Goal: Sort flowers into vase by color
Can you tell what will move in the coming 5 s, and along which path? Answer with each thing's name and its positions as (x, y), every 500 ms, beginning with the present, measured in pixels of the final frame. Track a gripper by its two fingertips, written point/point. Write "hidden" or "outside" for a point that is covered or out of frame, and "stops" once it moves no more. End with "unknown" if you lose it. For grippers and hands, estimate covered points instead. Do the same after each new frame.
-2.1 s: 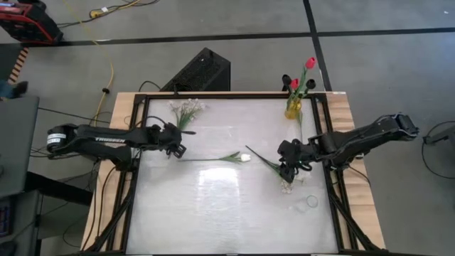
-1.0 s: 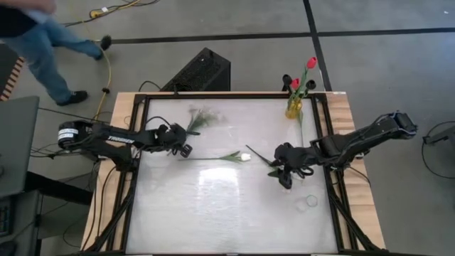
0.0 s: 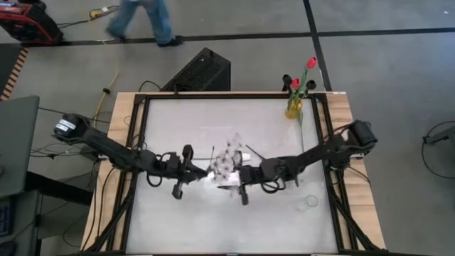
white blossom sprig: (225, 162) (226, 169) (227, 176) (258, 179) (292, 176) (300, 173) (297, 180) (296, 185) (304, 197) stops
robot's left gripper: (208, 173)/(208, 174) (211, 182)/(211, 182) (212, 179)/(210, 184) (213, 172)/(212, 182) (213, 170)/(213, 180) (214, 167)/(214, 177) (214, 167)/(214, 177) (214, 168)/(214, 178) (214, 169)/(214, 179) (213, 172)/(212, 182) (219, 166)/(219, 176)
robot's right gripper: (218, 187)/(217, 175) (209, 189)/(208, 177) (210, 180)/(210, 180) (259, 187)/(259, 186) (296, 193)/(295, 192) (305, 190)/(305, 189) (303, 193)/(302, 191) (310, 200)/(311, 193) (328, 213)/(334, 206) (319, 207)/(317, 204) (295, 156)/(293, 149)

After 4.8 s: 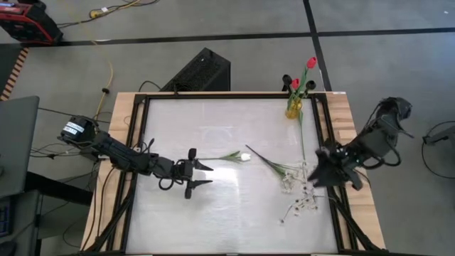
white blossom sprig: (278, 170) (278, 170) (278, 170) (281, 168) (289, 152) (293, 130) (277, 111) (271, 135) (276, 141) (294, 145) (338, 158)
robot's left gripper: (214, 171)/(213, 180) (242, 161)/(241, 170) (264, 152)/(262, 160) (263, 161)/(263, 162) (275, 144)/(275, 144) (278, 133)/(278, 133) (255, 120)/(255, 120) (253, 144)/(253, 144) (254, 147)/(254, 148) (253, 147)/(252, 157) (246, 154)/(244, 165)
robot's right gripper: (313, 187)/(307, 182) (283, 144)/(284, 136) (275, 164)/(276, 155) (276, 184)/(276, 175) (284, 179)/(284, 169) (298, 154)/(300, 142) (292, 169)/(292, 156) (263, 151)/(264, 140) (249, 154)/(249, 140) (264, 148)/(264, 146) (318, 185)/(316, 183)

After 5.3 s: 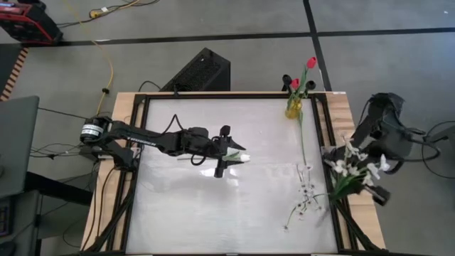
white blossom sprig: (306, 198) (306, 198) (306, 198) (306, 199) (309, 202) (313, 206) (317, 211) stops
white blossom sprig: (351, 173) (335, 174) (333, 168) (329, 170) (327, 181) (327, 186) (328, 191) stops
clear glass vase: (306, 204) (306, 204) (306, 204) (306, 204) (308, 206) (311, 208) (314, 210) stops
robot's left gripper: (245, 150)/(244, 162) (245, 150)/(244, 161) (245, 149)/(244, 160) (245, 149)/(244, 161) (245, 149)/(244, 161) (245, 149)/(244, 161) (245, 149)/(244, 161) (245, 149)/(244, 161) (245, 149)/(244, 161) (230, 155)/(229, 166) (212, 150)/(212, 159)
robot's right gripper: (330, 201)/(329, 201) (325, 195)/(324, 194) (321, 183)/(321, 182) (316, 182)/(316, 181) (312, 191)/(312, 189) (316, 196)/(316, 193) (321, 202)/(320, 193) (336, 205)/(337, 199) (339, 204)/(341, 201) (336, 196)/(333, 194) (315, 177)/(311, 171)

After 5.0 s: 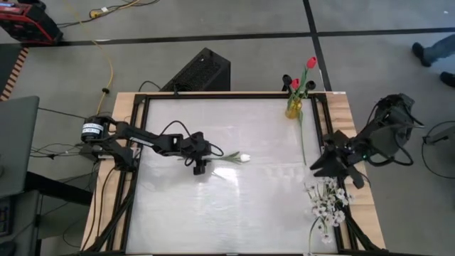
white tulip: (224, 158) (224, 158) (242, 144) (239, 141) (236, 138) (237, 137) (250, 140) (295, 145) (334, 154) (340, 154) (340, 167)
robot's left gripper: (212, 150)/(212, 159) (204, 157)/(205, 160) (222, 150)/(222, 150) (225, 137)/(225, 137) (227, 144)/(227, 144) (229, 145)/(229, 145) (229, 149)/(229, 151) (235, 145)/(234, 154) (234, 144)/(234, 153) (234, 145)/(234, 154) (232, 153)/(232, 161)
robot's right gripper: (315, 177)/(311, 171) (305, 163)/(302, 156) (292, 164)/(291, 157) (259, 154)/(260, 146) (236, 150)/(236, 142) (228, 149)/(228, 140) (230, 146)/(230, 145) (278, 159)/(278, 159) (321, 185)/(320, 184) (342, 177)/(342, 176) (332, 187)/(332, 187)

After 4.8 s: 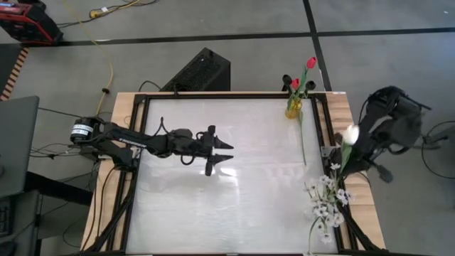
white tulip: (344, 154) (335, 185) (335, 203) (327, 209) stops
robot's left gripper: (234, 148)/(233, 156) (230, 156)/(230, 164) (230, 162)/(230, 170) (230, 163)/(230, 170) (230, 163)/(230, 171) (230, 164)/(230, 172) (229, 166)/(228, 174) (226, 168)/(225, 176) (217, 168)/(216, 176) (211, 174)/(210, 182) (213, 176)/(212, 183)
robot's right gripper: (338, 176)/(337, 176) (330, 202)/(329, 202) (332, 211)/(331, 211) (327, 214)/(327, 214) (326, 212)/(325, 208) (341, 212)/(339, 204) (353, 212)/(346, 206) (308, 159)/(307, 150) (282, 149)/(284, 145) (289, 126)/(294, 123) (297, 135)/(303, 132)

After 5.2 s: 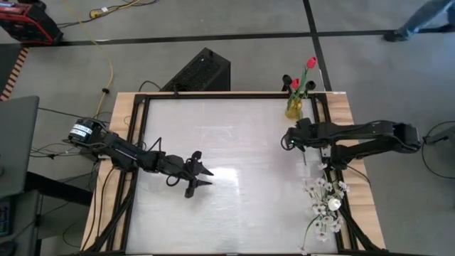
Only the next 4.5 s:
white tulip: (301, 130) (301, 130) (299, 132) (292, 139) (278, 145) (254, 152) (231, 158) (219, 162) (219, 160) (216, 152)
robot's left gripper: (214, 176)/(212, 183) (214, 176)/(212, 183) (213, 175)/(212, 183) (212, 176)/(211, 183) (213, 176)/(212, 184) (217, 178)/(215, 186) (229, 179)/(227, 187) (231, 176)/(229, 184) (231, 178)/(230, 183) (232, 182)/(232, 182)
robot's right gripper: (298, 136)/(305, 134) (299, 135)/(305, 133) (304, 136)/(305, 136) (312, 137)/(312, 137) (279, 155)/(279, 155) (258, 156)/(258, 156) (235, 171)/(235, 170) (223, 172)/(223, 172) (222, 170)/(222, 169) (223, 171)/(223, 168)

